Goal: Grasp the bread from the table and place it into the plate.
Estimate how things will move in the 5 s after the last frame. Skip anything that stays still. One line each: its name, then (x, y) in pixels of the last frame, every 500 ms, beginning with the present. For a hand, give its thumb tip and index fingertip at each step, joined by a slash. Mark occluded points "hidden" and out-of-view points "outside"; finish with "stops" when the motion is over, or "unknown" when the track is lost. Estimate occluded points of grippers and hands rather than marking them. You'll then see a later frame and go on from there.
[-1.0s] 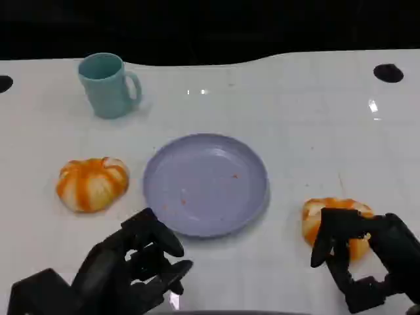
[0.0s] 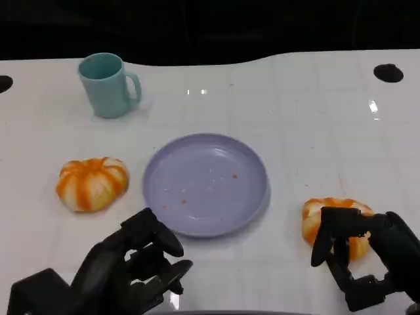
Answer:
orange-striped bread roll: (337, 229) (337, 229) (337, 229) (337, 229) (337, 229) (337, 229) (337, 229) (334, 227) (328, 220) (323, 209) (317, 195)
right robot hand: (326, 254)/(314, 264) (329, 259)/(301, 236) (337, 266)/(297, 216) (355, 274)/(307, 209) (360, 275)/(313, 208) (357, 270)/(315, 210) (352, 265)/(316, 212) (344, 256)/(311, 209) (337, 241)/(305, 201) (328, 225)/(303, 194) (315, 220)/(300, 185)

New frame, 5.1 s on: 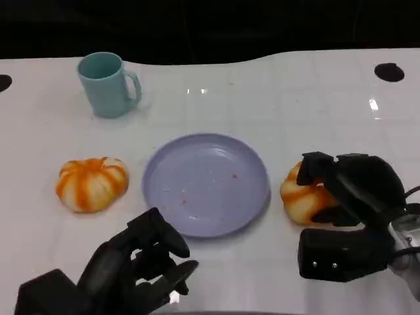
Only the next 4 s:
orange-striped bread roll: (316, 192) (300, 152) (255, 146) (217, 168) (190, 195) (184, 200) stops
left robot hand: (198, 262)/(187, 256) (199, 260)/(189, 254) (203, 263)/(193, 256) (203, 268)/(193, 260) (202, 271)/(192, 263) (203, 272)/(193, 263) (202, 270)/(192, 262) (202, 270)/(192, 261) (195, 269)/(185, 261)
right robot hand: (312, 219)/(300, 183) (298, 184)/(288, 144) (257, 178)/(243, 137) (232, 186)/(215, 137) (222, 190)/(204, 128) (245, 199)/(225, 127) (275, 219)/(251, 172) (312, 255)/(294, 255) (325, 264)/(310, 269)

